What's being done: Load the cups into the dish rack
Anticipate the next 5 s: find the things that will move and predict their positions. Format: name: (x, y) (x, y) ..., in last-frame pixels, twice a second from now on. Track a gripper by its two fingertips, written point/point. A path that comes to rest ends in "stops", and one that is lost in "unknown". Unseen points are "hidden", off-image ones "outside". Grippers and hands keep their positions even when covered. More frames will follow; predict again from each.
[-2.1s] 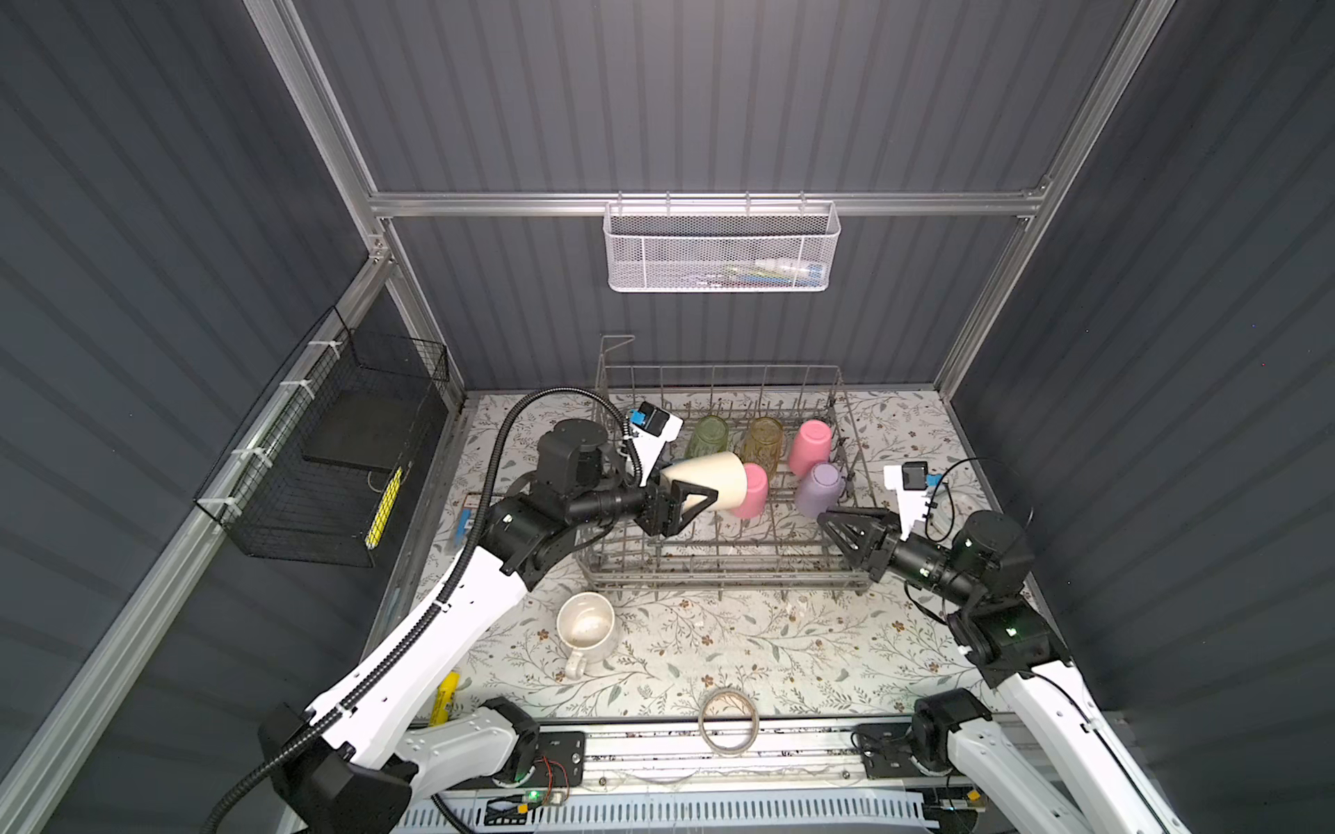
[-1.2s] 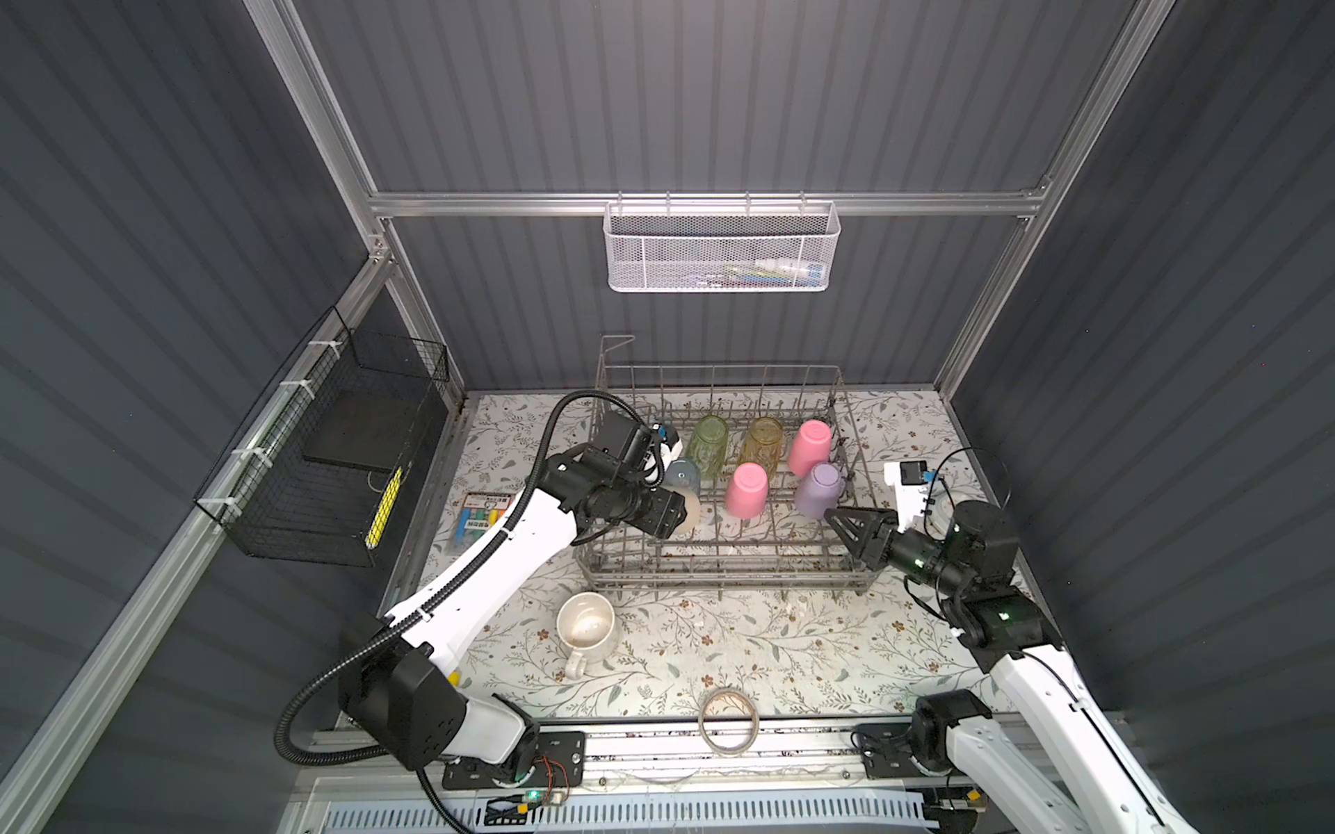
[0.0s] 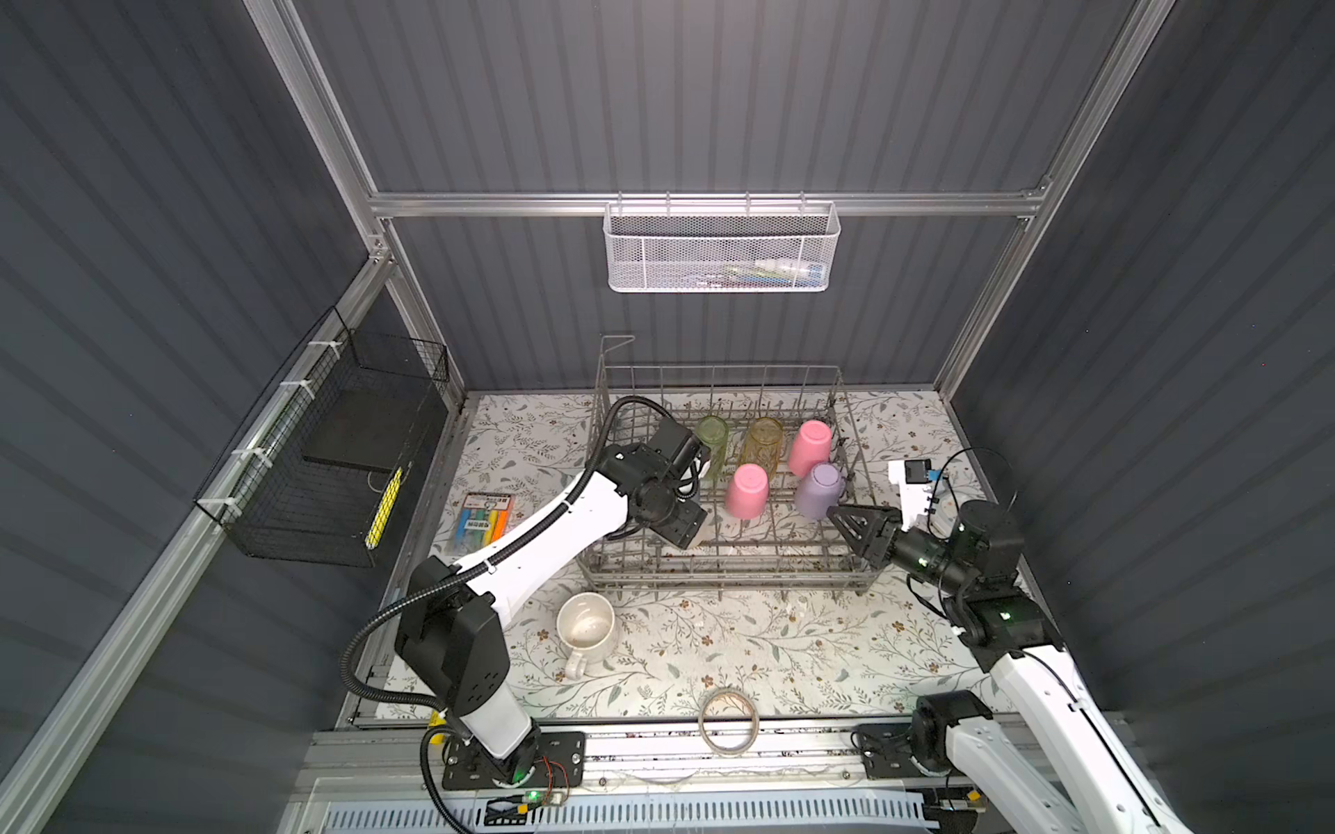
robot's left gripper: (662, 512)/(695, 533) (659, 514)/(691, 536) (661, 519)/(692, 543) (655, 521)/(689, 549) (658, 516)/(694, 545) (646, 479)/(691, 507) (612, 461)/(663, 480) (622, 450)/(669, 468) (628, 435)/(665, 448) stops
robot's right gripper: (830, 509)/(840, 506) (831, 510)/(840, 507) (830, 511)/(839, 508) (829, 511)/(839, 508) (827, 512)/(838, 509) (823, 515)/(833, 511) (751, 564)/(761, 539) (661, 636)/(666, 601) (607, 673)/(606, 639) (595, 666)/(592, 642) (591, 651)/(588, 630)

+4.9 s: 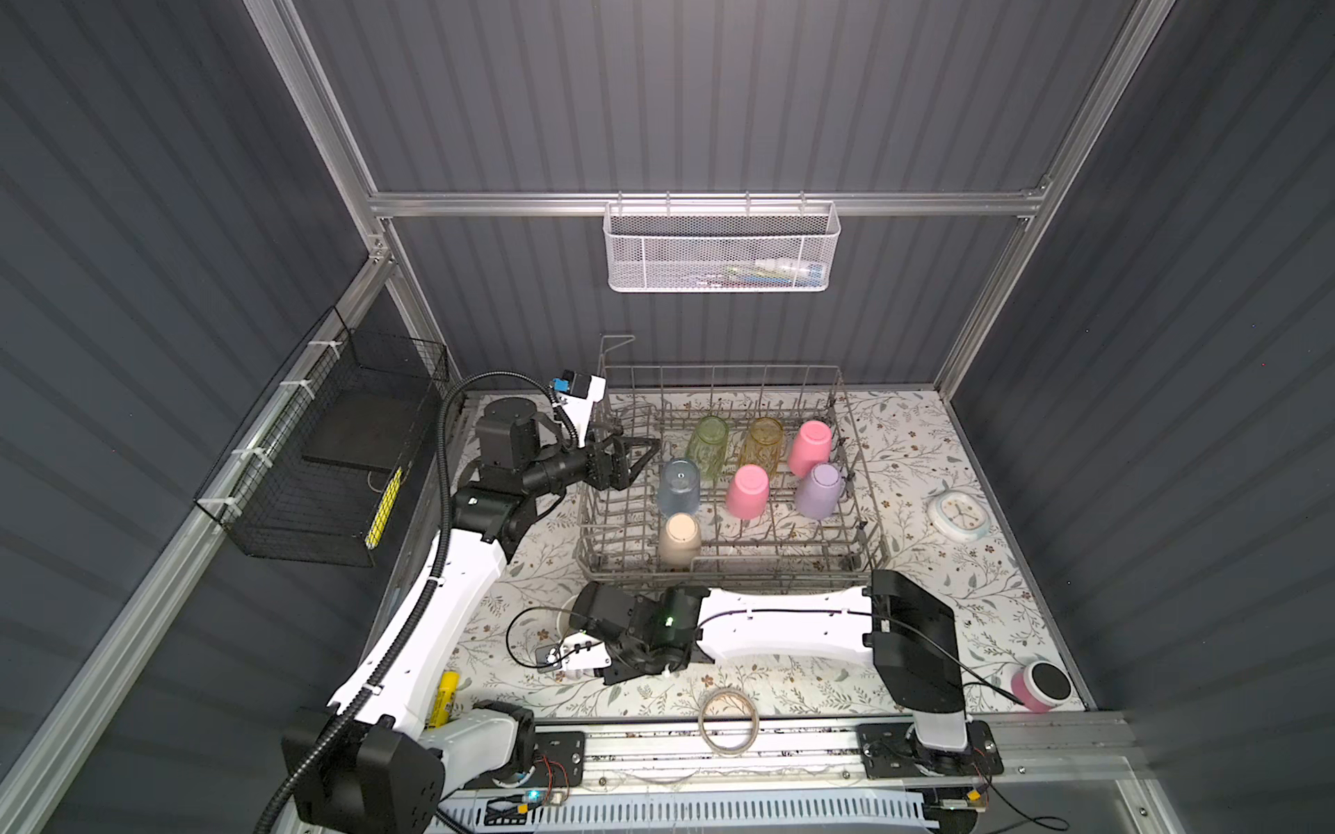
white mug: (586, 625) hidden hidden hidden hidden (640, 603) (697, 553) (738, 506) (745, 480) (743, 486) (736, 492)
robot's left gripper: (623, 430)/(657, 443) (621, 428)/(655, 442) (621, 430)/(654, 443) (620, 430)/(653, 443) (619, 430)/(652, 442) (619, 426)/(652, 439) (636, 423)/(661, 444) (685, 450)/(694, 485) (704, 461)/(709, 496) (717, 467)/(718, 503) (731, 474)/(732, 510)
robot's right gripper: (592, 654)/(590, 632) (590, 654)/(588, 639) (593, 659)/(591, 648) (596, 658)/(595, 653) (608, 657)/(607, 651) (645, 623)/(645, 618) (704, 574)/(704, 570) (750, 523)/(749, 520) (756, 499)/(754, 497) (755, 504)/(753, 502) (747, 509)/(745, 507)

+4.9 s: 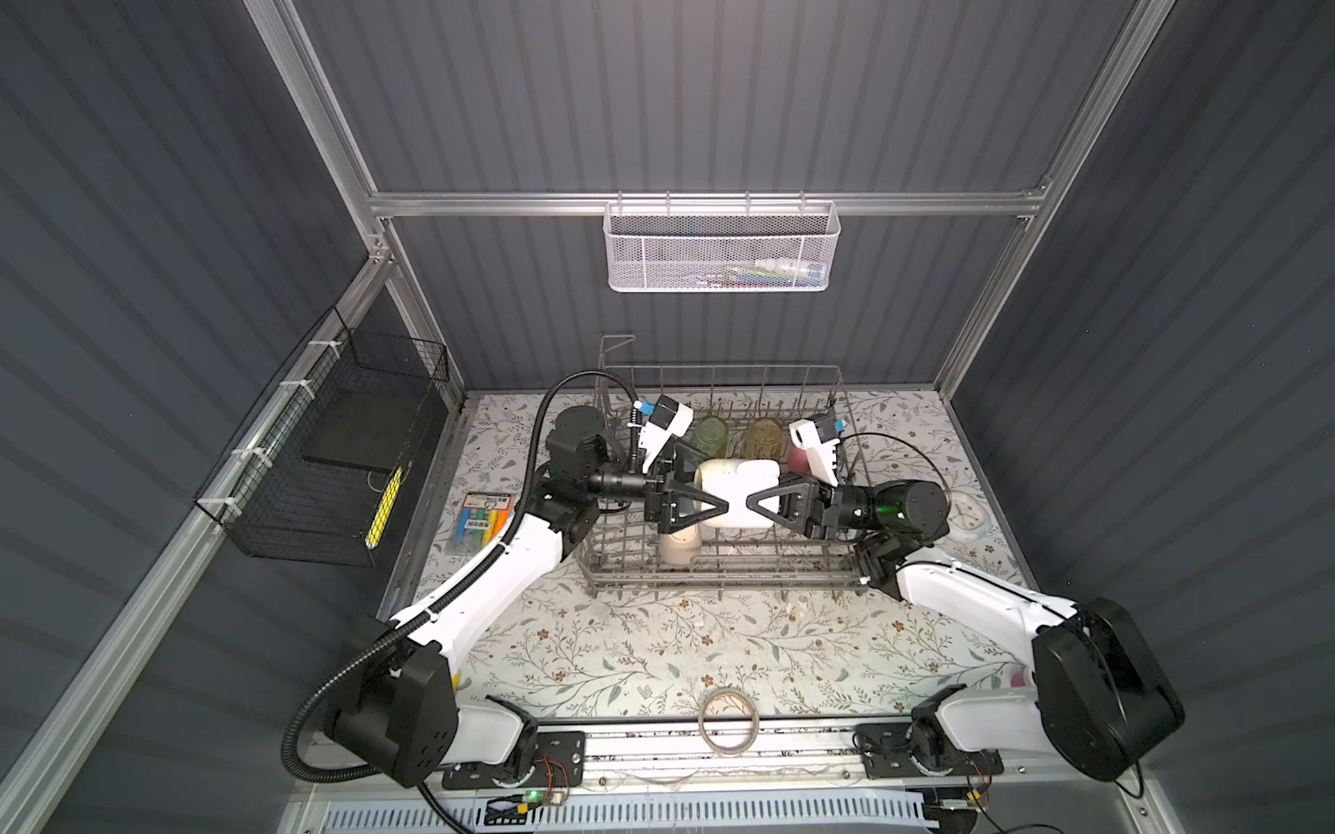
white mug: (736, 492) (734, 492) (735, 492) (737, 491) (743, 494) (742, 492) (741, 490) (744, 480) (758, 494) (757, 509) (757, 517)
robot's left gripper: (728, 471)/(728, 508) (737, 480)/(741, 514) (740, 480)/(743, 515) (740, 478)/(745, 511) (743, 479)/(748, 512) (744, 477)/(749, 510) (739, 481)/(748, 511) (732, 468)/(752, 494) (741, 474)/(769, 504) (736, 488)/(766, 523) (736, 500)/(765, 537)
robot's right gripper: (749, 509)/(747, 507) (747, 508)/(745, 506) (746, 508)/(744, 507) (747, 506)/(745, 505) (762, 508)/(757, 503) (790, 509)/(782, 500) (829, 503)/(827, 494) (848, 495)/(856, 489) stops

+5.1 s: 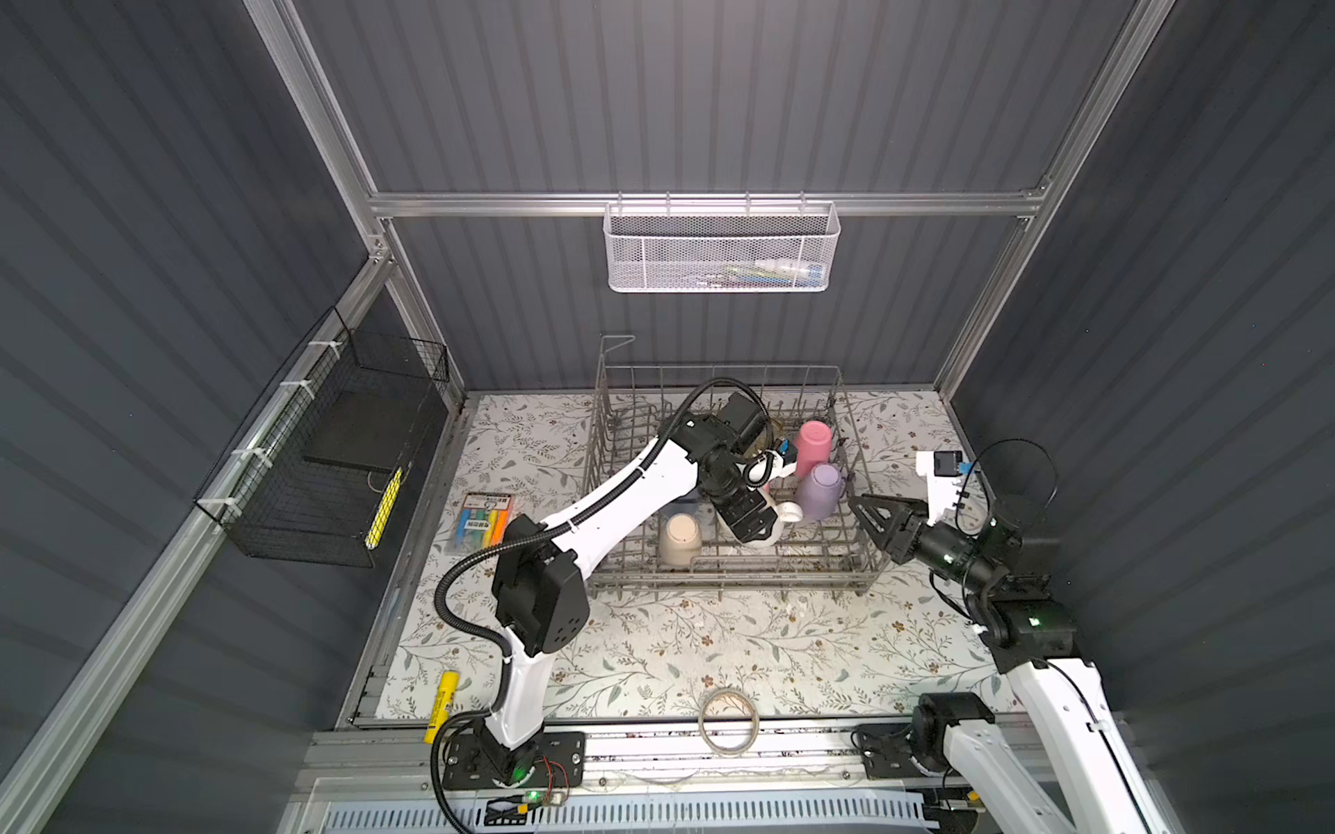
robot's left gripper: (739, 499)/(767, 536) (736, 504)/(764, 542) (739, 513)/(766, 551) (738, 515)/(764, 554) (738, 517)/(763, 558) (737, 520)/(761, 561) (738, 521)/(762, 562) (732, 518)/(757, 564) (731, 501)/(758, 548) (718, 460)/(750, 512) (630, 410)/(682, 451)

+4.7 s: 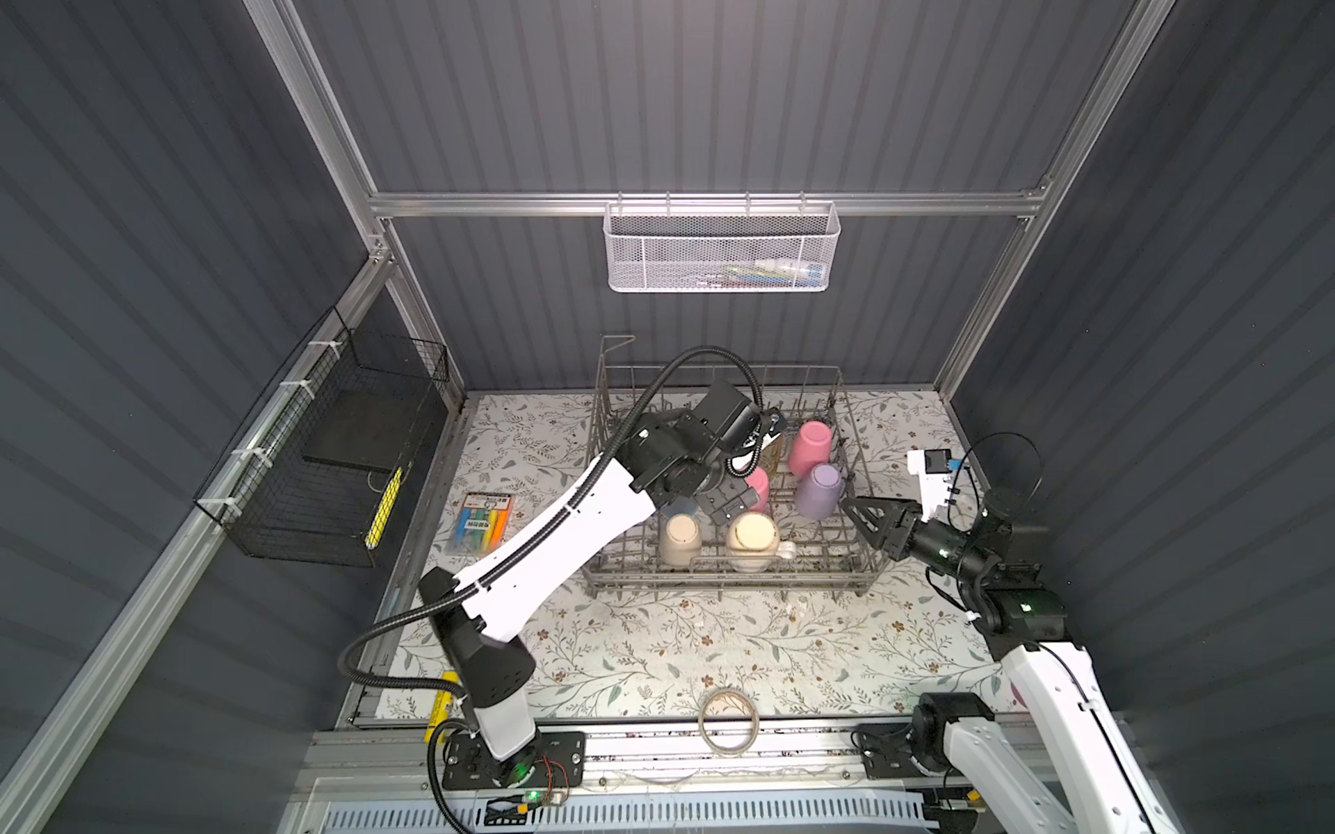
robot's left gripper: (701, 443)/(737, 496) (562, 400)/(625, 426) (484, 427)/(549, 425) (485, 476)/(542, 467) (501, 495)/(553, 487) (507, 504)/(558, 497) (514, 515)/(563, 509) stops
robot's right gripper: (844, 502)/(856, 499) (848, 500)/(861, 497) (852, 485)/(866, 484) (863, 474)/(880, 475) (875, 471)/(894, 475) (882, 476)/(902, 481) (897, 488)/(926, 497) (910, 493)/(948, 503) (908, 492)/(946, 503) (892, 489)/(932, 497) (884, 485)/(934, 494)

